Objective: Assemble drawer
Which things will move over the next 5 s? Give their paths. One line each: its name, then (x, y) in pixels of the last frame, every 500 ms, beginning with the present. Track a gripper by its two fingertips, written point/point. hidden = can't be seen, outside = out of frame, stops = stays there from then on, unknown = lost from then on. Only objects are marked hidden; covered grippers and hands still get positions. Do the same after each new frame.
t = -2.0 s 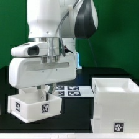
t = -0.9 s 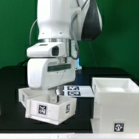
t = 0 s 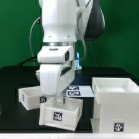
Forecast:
white drawer with knob: (61, 113) (64, 115) (67, 116) (68, 117) (74, 118) (81, 118) (83, 119) (83, 120) (83, 120) (81, 120) (74, 120)
gripper: (60, 104)/(61, 104) (63, 103)/(63, 102) (60, 107)/(60, 106) (62, 107)/(63, 107) (70, 108)/(71, 108) (75, 109)/(75, 108) (74, 109)/(74, 109) (75, 110)/(75, 109) (75, 110)/(75, 110) (71, 110)/(71, 110) (67, 110)/(67, 110)

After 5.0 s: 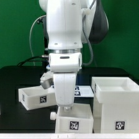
white drawer with knob: (74, 120) (78, 119) (78, 118) (78, 118) (80, 119) (81, 119) (82, 119) (83, 120) stops
gripper: (67, 110)/(67, 110) (70, 110)/(70, 109) (69, 109)/(69, 108) (70, 108)/(70, 107) (74, 108)/(74, 108) (73, 109)/(73, 108) (73, 109)/(73, 109) (75, 110)/(75, 110) (77, 111)/(77, 110) (77, 111)/(77, 110) (75, 111)/(75, 111)

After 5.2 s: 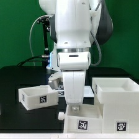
white drawer with knob: (83, 121) (83, 121) (81, 121) (81, 120) (80, 122) (82, 122) (82, 123) (83, 122) (82, 122) (82, 121) (82, 119)
gripper: (75, 111)/(75, 111) (75, 111)/(75, 111) (73, 111)/(73, 111) (74, 112)/(74, 111) (71, 110)/(71, 110) (73, 108)/(73, 108) (74, 111)/(74, 111) (75, 113)/(75, 113) (75, 113)/(75, 113) (65, 113)/(65, 112) (69, 113)/(69, 113)

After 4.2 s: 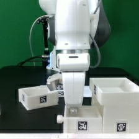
white drawer with knob: (82, 122) (82, 120) (82, 119) (82, 118) (79, 122) (77, 123) (79, 123) (81, 122) (81, 122) (81, 122) (82, 122)
gripper: (74, 113)/(74, 113) (65, 114)/(65, 113) (73, 112)/(73, 112) (73, 113)/(73, 112) (69, 113)/(69, 112) (67, 112)/(67, 111) (69, 112)/(69, 111) (70, 112)/(70, 111) (71, 112)/(71, 111) (74, 112)/(74, 112) (71, 113)/(71, 112)

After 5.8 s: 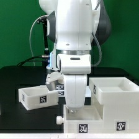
gripper: (72, 113)/(72, 113) (70, 113)/(69, 113) (71, 113)/(71, 113) (71, 113)/(71, 113) (71, 113)/(71, 113) (71, 113)/(71, 113) (73, 113)/(73, 113) (71, 114)/(71, 113) (68, 114)/(68, 113) stops

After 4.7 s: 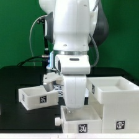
white drawer with knob: (81, 123) (80, 123) (81, 122) (82, 120) (82, 120) (81, 120) (80, 120) (80, 120) (80, 120) stops
white drawer housing box: (114, 105) (114, 105) (114, 105) (114, 105) (114, 104) (113, 104) (113, 104) (113, 103) stops
gripper: (69, 114)/(69, 113) (68, 114)/(68, 113) (68, 113)/(68, 113) (70, 111)/(70, 110) (70, 112)/(70, 111) (70, 112)/(70, 111) (69, 112)/(69, 111) (67, 110)/(67, 109) (69, 112)/(68, 111) (68, 109)/(67, 108) (67, 110)/(66, 110)

